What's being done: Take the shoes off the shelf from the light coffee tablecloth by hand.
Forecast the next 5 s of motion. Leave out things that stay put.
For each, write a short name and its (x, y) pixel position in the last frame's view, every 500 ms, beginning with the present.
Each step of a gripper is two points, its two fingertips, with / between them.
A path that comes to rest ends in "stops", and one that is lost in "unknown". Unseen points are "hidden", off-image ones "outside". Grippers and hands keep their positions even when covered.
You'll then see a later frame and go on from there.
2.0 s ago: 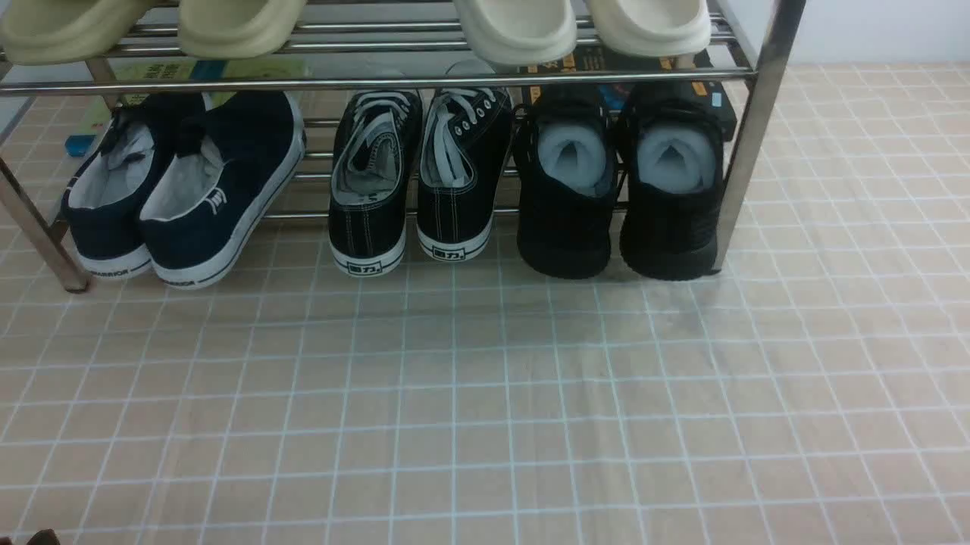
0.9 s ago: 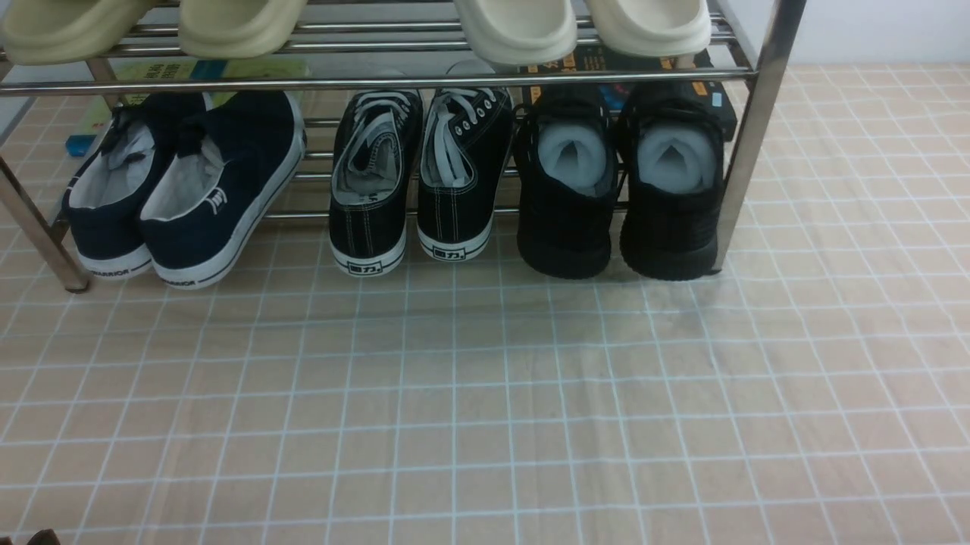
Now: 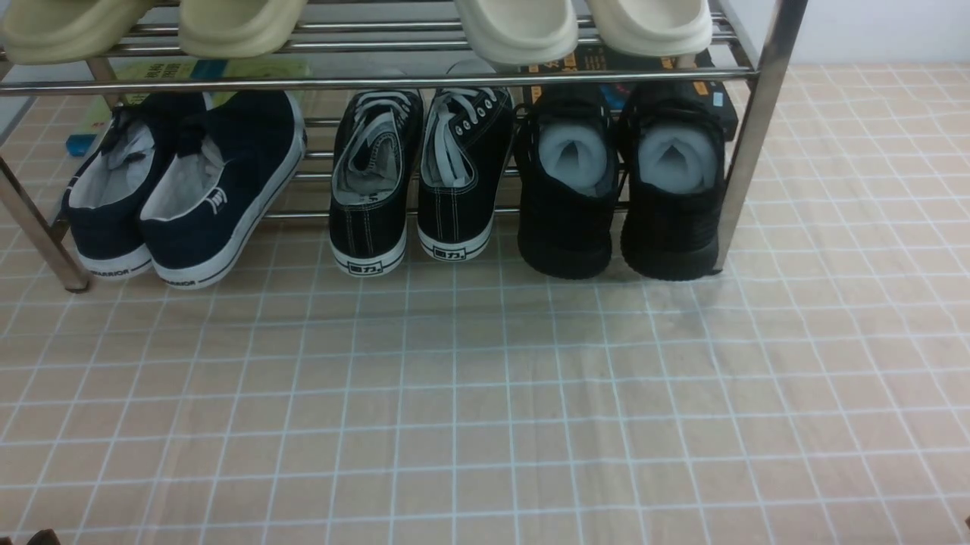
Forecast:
black lace-up shoe: (568, 182) (568, 182) (568, 182) (568, 182) (568, 182) (568, 182) (597, 182) (638, 242) (615, 275) (593, 308) (553, 336)
robot's right gripper: outside outside (762, 347)/(764, 347) (604, 202)/(613, 200) (527, 168)/(561, 156) (535, 190)/(544, 187) (568, 157)/(571, 156) (601, 222)/(604, 220) (586, 377)/(589, 375) (544, 347)/(547, 346) (516, 353)/(521, 350)

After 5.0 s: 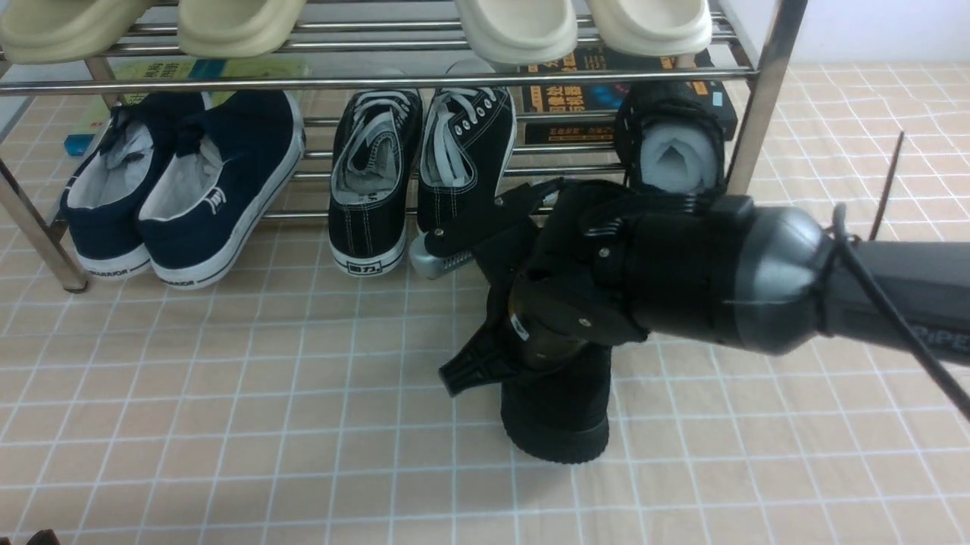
black lace-up shoe: (553, 336) (549, 356) stops
black lace-up shoe: (671, 180) (671, 180) (671, 180) (671, 180) (676, 182) (688, 186) (696, 218) (701, 268) (707, 318) (680, 334) (665, 342)
robot's right gripper: (516, 353)/(521, 350) (480, 358)/(526, 334) (553, 170)/(590, 156) (616, 164)/(666, 158) (608, 181)/(653, 169) (646, 179)/(650, 178) (706, 223)/(710, 222) (697, 314)/(700, 313) (686, 312)/(691, 310) (636, 321)/(656, 320) (663, 293)/(706, 285)

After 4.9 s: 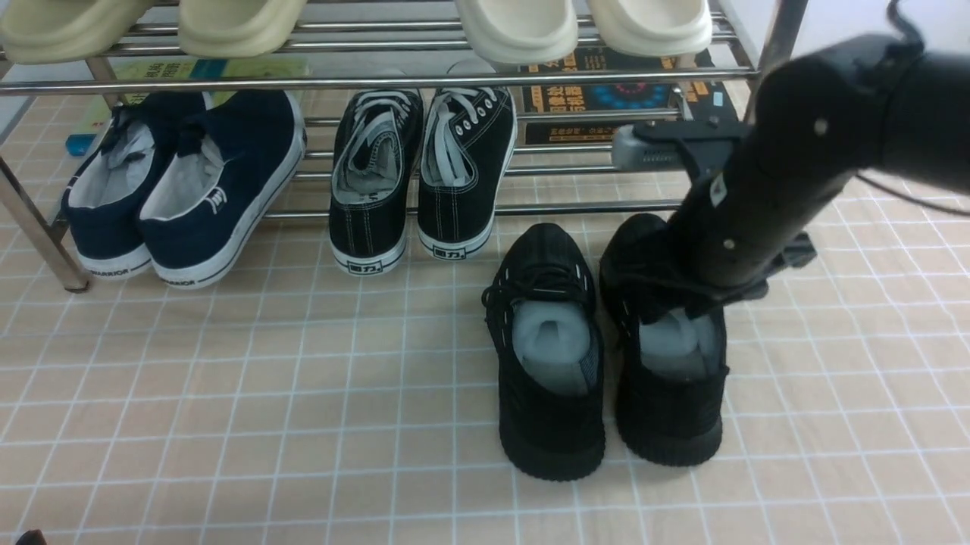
robot's right gripper: (642, 314)/(683, 310) (820, 197)/(834, 194) outside (939, 387)/(939, 387) (938, 387)/(940, 386) (964, 447)/(967, 447) outside outside stops

